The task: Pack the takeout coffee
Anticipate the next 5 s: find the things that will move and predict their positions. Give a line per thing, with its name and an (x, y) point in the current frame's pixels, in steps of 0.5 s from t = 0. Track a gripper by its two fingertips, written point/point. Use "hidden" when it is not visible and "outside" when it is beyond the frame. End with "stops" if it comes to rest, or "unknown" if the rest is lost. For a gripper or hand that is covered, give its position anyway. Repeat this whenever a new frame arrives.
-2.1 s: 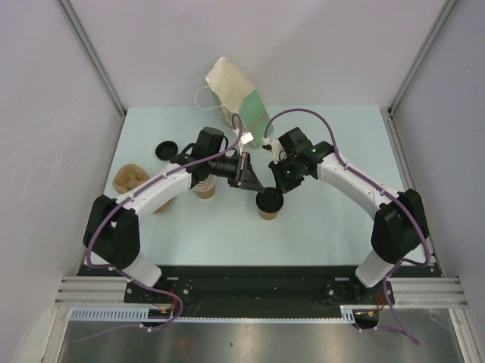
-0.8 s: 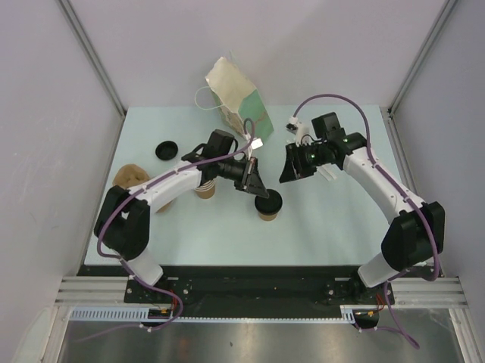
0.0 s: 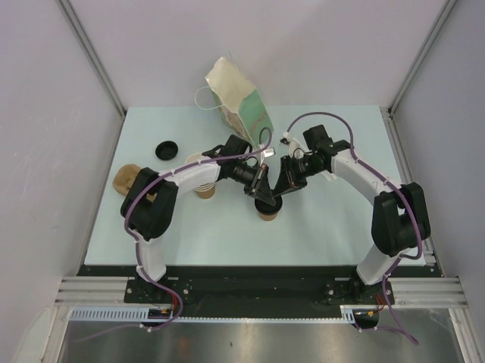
robot's left gripper: (275, 204)/(275, 204) (275, 205)/(275, 205) (273, 207)/(273, 207) (272, 208)/(272, 208) (276, 208)/(276, 208) (280, 189)/(282, 190) (254, 174)/(264, 186) (261, 186)/(266, 191) (265, 190)/(269, 192) stops

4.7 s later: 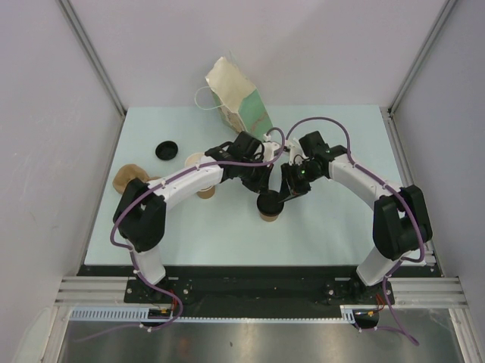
brown coffee cup with black lid: (270, 206) (270, 206) (268, 206) (268, 206) (268, 206) (268, 206) (268, 206) (268, 206) (268, 206) (266, 204) (233, 159)
robot's left gripper: (267, 192)/(268, 193) (267, 193)/(267, 193) (267, 192)/(269, 193) (261, 190)/(268, 194) (256, 201)/(263, 206) (253, 196)/(268, 207) (264, 184)/(280, 201) (262, 190)/(276, 209) (263, 193)/(275, 211) (262, 193)/(273, 209) (228, 149)/(244, 160)
robot's right gripper: (279, 201)/(281, 200) (279, 201)/(281, 201) (278, 201)/(281, 201) (277, 199)/(281, 198) (275, 203)/(280, 203) (275, 199)/(284, 198) (299, 173)/(315, 176) (302, 170)/(319, 174) stops

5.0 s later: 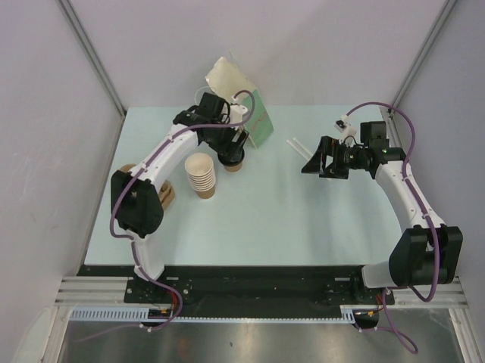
brown coffee cup with black lid: (232, 157) (224, 158) (222, 160) stops
green and cream paper bag: (240, 102) (240, 103) (237, 103) (235, 104) (241, 100) (237, 103) (227, 112) (215, 124) (208, 127) stops
robot's left gripper: (224, 148)/(240, 159) (215, 149)/(230, 158) (213, 150)/(229, 159) (211, 150)/(230, 160) (206, 131)/(226, 143) (193, 128)/(215, 141) (165, 135)/(188, 145) (158, 143)/(182, 150) (157, 143)/(180, 149) (156, 146)/(180, 151) (151, 141)/(175, 146)
robot's right gripper: (303, 170)/(319, 174) (303, 170)/(319, 174) (303, 170)/(319, 174) (303, 170)/(319, 175) (304, 169)/(320, 173) (309, 169)/(326, 172) (311, 170)/(328, 172) (312, 170)/(329, 172) (306, 179)/(318, 183) (310, 175)/(322, 178) (314, 177)/(328, 178)

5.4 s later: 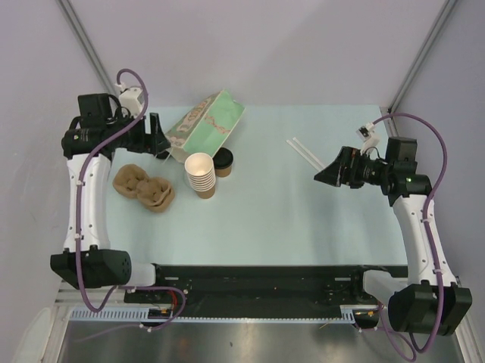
brown pulp cup carrier: (144, 188) (144, 188) (144, 188) (144, 188) (141, 173) (169, 155) (231, 184) (235, 217) stops
robot's left gripper: (149, 141)/(169, 144) (148, 183)/(164, 185) (153, 192)/(165, 195) (158, 194)/(166, 197) (157, 187)/(157, 187) (170, 154)/(170, 154) (223, 218)/(223, 218) (222, 229)/(220, 236) (228, 195)/(228, 222) (163, 133)/(185, 141) (176, 154)/(189, 143)
robot's right gripper: (315, 177)/(331, 178) (316, 176)/(331, 178) (315, 176)/(330, 178) (315, 176)/(330, 178) (315, 176)/(330, 178) (315, 175)/(329, 177) (317, 174)/(332, 176) (318, 175)/(333, 177) (317, 174)/(332, 176) (307, 138)/(311, 152) (294, 100)/(285, 124)

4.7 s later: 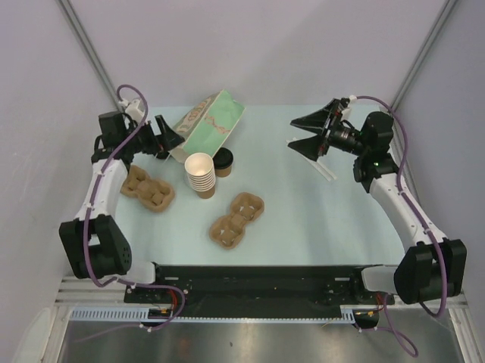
green and cream paper bag: (205, 127) (205, 127) (205, 126) (205, 121) (238, 104) (293, 107) (313, 166) (313, 189) (316, 195) (310, 169) (318, 178)
robot's left gripper: (166, 143)/(184, 139) (178, 155)/(190, 142) (180, 152)/(188, 139) (184, 130)/(185, 127) (206, 98)/(206, 98) (273, 120)/(273, 120) (277, 191)/(277, 191) (280, 200)/(280, 200) (281, 204)/(281, 204) (292, 187)/(292, 187) (303, 198)/(303, 198)
robot's right gripper: (292, 122)/(290, 142) (298, 89)/(287, 112) (298, 97)/(290, 118) (298, 105)/(293, 124) (320, 126)/(326, 135) (357, 148)/(375, 154) (392, 142)/(422, 137) (336, 186)/(355, 164) (334, 179)/(355, 164) (349, 172)/(377, 165) (349, 151)/(372, 151)

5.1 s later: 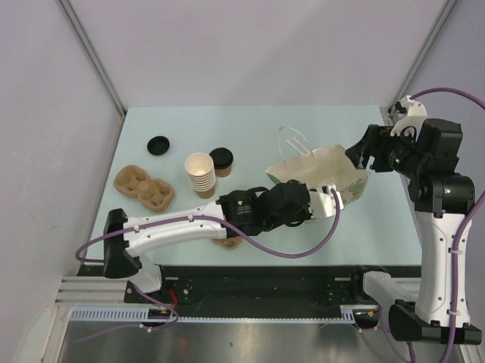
green and cream paper bag: (320, 181) (319, 183) (321, 186) (331, 188) (336, 201) (338, 209) (340, 211) (336, 209) (328, 210) (308, 210) (299, 206)
brown pulp cup carrier: (236, 220) (236, 220) (236, 220) (236, 220) (236, 220) (236, 220) (236, 220) (239, 219) (246, 207) (244, 155) (236, 100)
robot's left gripper: (304, 199)/(304, 199) (307, 198)/(307, 198) (303, 189)/(311, 214) (238, 137)/(252, 168) (255, 154)/(258, 172) (250, 178)/(248, 193) (249, 187)/(247, 196) (246, 194)/(246, 194) (251, 182)/(251, 182) (227, 130)/(227, 130) (204, 76)/(204, 76)
robot's right gripper: (348, 151)/(370, 150) (350, 158)/(367, 156) (355, 160)/(355, 160) (364, 160)/(364, 160) (367, 173)/(367, 173) (365, 175)/(365, 175) (364, 174)/(364, 174) (362, 174)/(362, 174) (354, 172)/(354, 172) (327, 173)/(327, 173) (316, 166)/(316, 166)

